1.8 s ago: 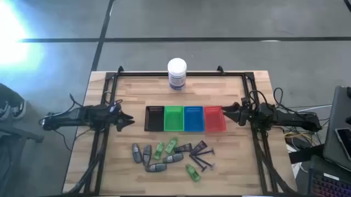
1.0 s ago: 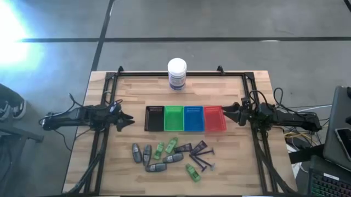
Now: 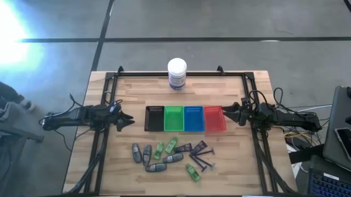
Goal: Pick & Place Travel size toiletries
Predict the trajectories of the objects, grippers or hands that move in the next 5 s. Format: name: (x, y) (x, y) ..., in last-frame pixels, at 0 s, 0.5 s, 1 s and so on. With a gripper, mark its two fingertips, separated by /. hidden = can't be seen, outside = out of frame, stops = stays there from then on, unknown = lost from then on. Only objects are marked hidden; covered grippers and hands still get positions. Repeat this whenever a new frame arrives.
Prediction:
robot's right gripper: (223, 113)/(221, 109) (223, 113)/(221, 109) (223, 110)/(220, 110) (224, 105)/(221, 106) (227, 100)/(223, 102) (218, 116)/(216, 119) (210, 123)/(212, 123) (205, 127)/(208, 123) (211, 146)/(213, 140) (211, 150)/(209, 142) (204, 156)/(203, 148)

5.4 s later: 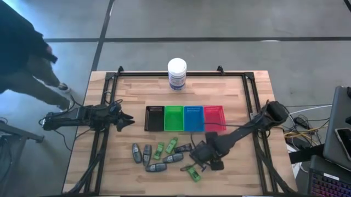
dark blue disposable razor: hidden hidden hidden hidden hidden (207, 146) (209, 132) (213, 120) stops
robot's right gripper: (212, 157)/(211, 148) (210, 158)/(208, 150) (209, 158)/(207, 151) (207, 154)/(206, 151) (207, 153)/(207, 153) (210, 146)/(210, 146) (213, 125)/(213, 125) (215, 119)/(215, 119) (212, 119)/(216, 119) (209, 142)/(212, 137) (203, 159)/(206, 154)

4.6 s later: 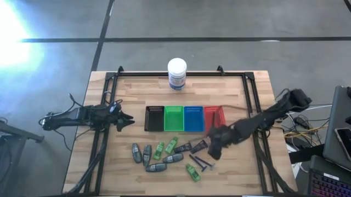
dark blue disposable razor: (205, 162) (205, 162) hidden hidden hidden (211, 135) (216, 118) stops
robot's right gripper: (209, 148)/(212, 143) (202, 161)/(205, 155) (201, 163)/(204, 158) (205, 159)/(205, 159) (209, 155)/(209, 155) (214, 128)/(214, 128) (214, 114)/(215, 114) (211, 119)/(216, 118) (204, 143)/(209, 138) (197, 166)/(201, 159) (195, 168)/(200, 162)

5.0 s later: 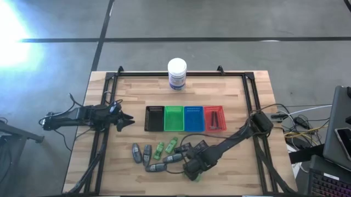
dark toiletry tube: (200, 146) (200, 146) (200, 146) (200, 146) (200, 146) (200, 146) hidden hidden hidden hidden (203, 139)
robot's right gripper: (195, 168)/(200, 162) (201, 163)/(201, 163) (216, 136)/(216, 136) (213, 117)/(213, 117) (210, 121)/(214, 121) (206, 122)/(214, 121) (199, 150)/(200, 142) (198, 155)/(195, 147) (196, 152)/(194, 145) (197, 152)/(195, 147) (196, 145)/(196, 142)

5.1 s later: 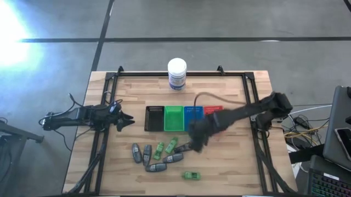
dark toiletry tube: (203, 139) (199, 124) (196, 118) (195, 118) (192, 119) (191, 120) (190, 120) (190, 120) (190, 120) (190, 120) hidden
dark toiletry tube: (184, 148) (184, 148) (184, 148) (184, 148) (184, 148) (184, 148) hidden hidden (196, 131) (196, 122) (196, 121)
robot's right gripper: (194, 138)/(196, 136) (192, 116)/(195, 115) (192, 115)/(195, 116) (191, 115)/(194, 115) (189, 117)/(196, 115) (191, 150)/(190, 140) (182, 154)/(180, 145) (182, 151)/(181, 147) (193, 134)/(193, 133) (194, 118)/(195, 118) (190, 117)/(196, 115)

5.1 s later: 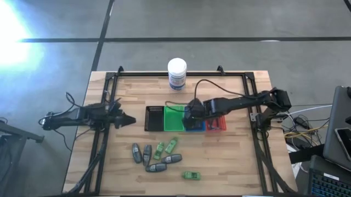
small grey bottle: (137, 153) (137, 153) (137, 153) (137, 154) (141, 146) (146, 133) (152, 120) stops
robot's left gripper: (136, 120)/(136, 122) (133, 139)/(135, 141) (137, 149)/(130, 156) (143, 153)/(135, 159) (141, 153)/(135, 158) (144, 139)/(148, 144) (153, 116)/(159, 115) (154, 118)/(162, 118) (142, 141)/(151, 144) (147, 152)/(157, 155) (148, 151)/(154, 155)
robot's right gripper: (189, 119)/(195, 116) (200, 124)/(208, 118) (201, 125)/(209, 116) (201, 125)/(208, 116) (201, 125)/(209, 116) (206, 119)/(214, 112) (206, 118)/(215, 110) stops

